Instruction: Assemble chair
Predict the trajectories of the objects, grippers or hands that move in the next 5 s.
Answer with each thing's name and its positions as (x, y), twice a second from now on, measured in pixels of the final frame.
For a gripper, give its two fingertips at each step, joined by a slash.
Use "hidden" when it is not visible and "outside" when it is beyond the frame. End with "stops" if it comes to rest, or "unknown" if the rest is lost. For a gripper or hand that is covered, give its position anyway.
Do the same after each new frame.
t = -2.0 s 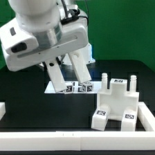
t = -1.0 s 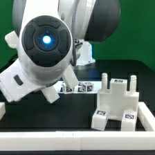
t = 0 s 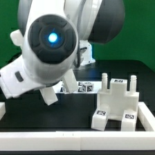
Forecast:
white chair backrest: (47, 61) (44, 58) (42, 58) (49, 61) (51, 66) (53, 68) (55, 69) (56, 69) stops
gripper: (37, 82)/(47, 77) (35, 80)/(44, 75) (35, 80)/(43, 74) (36, 81)/(46, 78) (32, 83)/(43, 83) (35, 85)/(46, 84) (38, 87)/(50, 87) (32, 87)/(56, 85) (33, 83)/(59, 81) (34, 83)/(60, 80) (30, 70)/(56, 65)

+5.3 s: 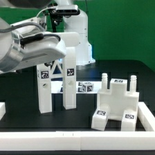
gripper: (22, 71)/(47, 65) (25, 67)/(47, 63) (28, 62)/(50, 62) (27, 62)/(48, 63) (27, 62)/(46, 65) (25, 63)/(42, 68) (28, 68)/(43, 75) (28, 73)/(40, 84) (33, 78)/(44, 88) (37, 82)/(40, 84) (39, 83)/(39, 83)

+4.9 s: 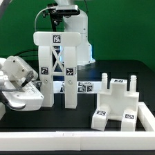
white chair backrest: (58, 68) (58, 68) (58, 68) (58, 68) (58, 68) (58, 68) (58, 68) (58, 68) (59, 68) (65, 68) (65, 68)
gripper: (39, 83)/(39, 83) (36, 78)/(38, 81) (32, 74)/(42, 87) (28, 75)/(32, 91) (29, 76)/(28, 92) (31, 77)/(30, 93) (31, 78)/(31, 93) (35, 79)/(37, 91) (41, 82)/(36, 94) (48, 82)/(41, 93) (52, 82)/(46, 93)

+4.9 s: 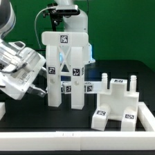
white chair backrest: (65, 68) (65, 68) (63, 69) (55, 62) (54, 58) (59, 61) (51, 62) (50, 69) (54, 81) (43, 84) (36, 83)
gripper: (51, 82)/(45, 93) (54, 81)/(49, 92) (53, 84)/(50, 89) (41, 75)/(37, 79) (36, 71)/(32, 74) (32, 67)/(31, 69) (29, 68)/(30, 69) (26, 66)/(29, 65) (37, 76)/(45, 77) (37, 78)/(46, 80) (23, 73)/(35, 75)

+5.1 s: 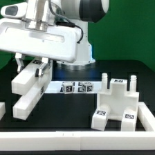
white chair backrest: (36, 83) (45, 100) (34, 102) (34, 105) (37, 108) (43, 111) stops
gripper: (24, 74)/(35, 76) (32, 87)/(43, 91) (31, 90)/(42, 96) (28, 93)/(38, 101) (28, 90)/(40, 103) (15, 81)/(35, 102) (22, 76)/(46, 92) (30, 69)/(57, 76) (24, 69)/(51, 75) (37, 82)/(64, 88) (42, 84)/(68, 90)

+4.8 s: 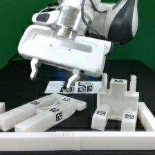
white chair backrest: (43, 112) (43, 112) (43, 112) (43, 112) (43, 112) (43, 112) (51, 96) (58, 79) (66, 63) (78, 60) (91, 57)
gripper: (37, 80)/(63, 88) (42, 86)/(67, 91) (36, 86)/(59, 92) (33, 99)/(54, 105) (36, 109)/(57, 118) (33, 117)/(53, 127) (38, 120)/(47, 124) (36, 93)/(46, 96) (68, 67)/(80, 69) (77, 65)/(90, 67) (101, 60)/(115, 61)

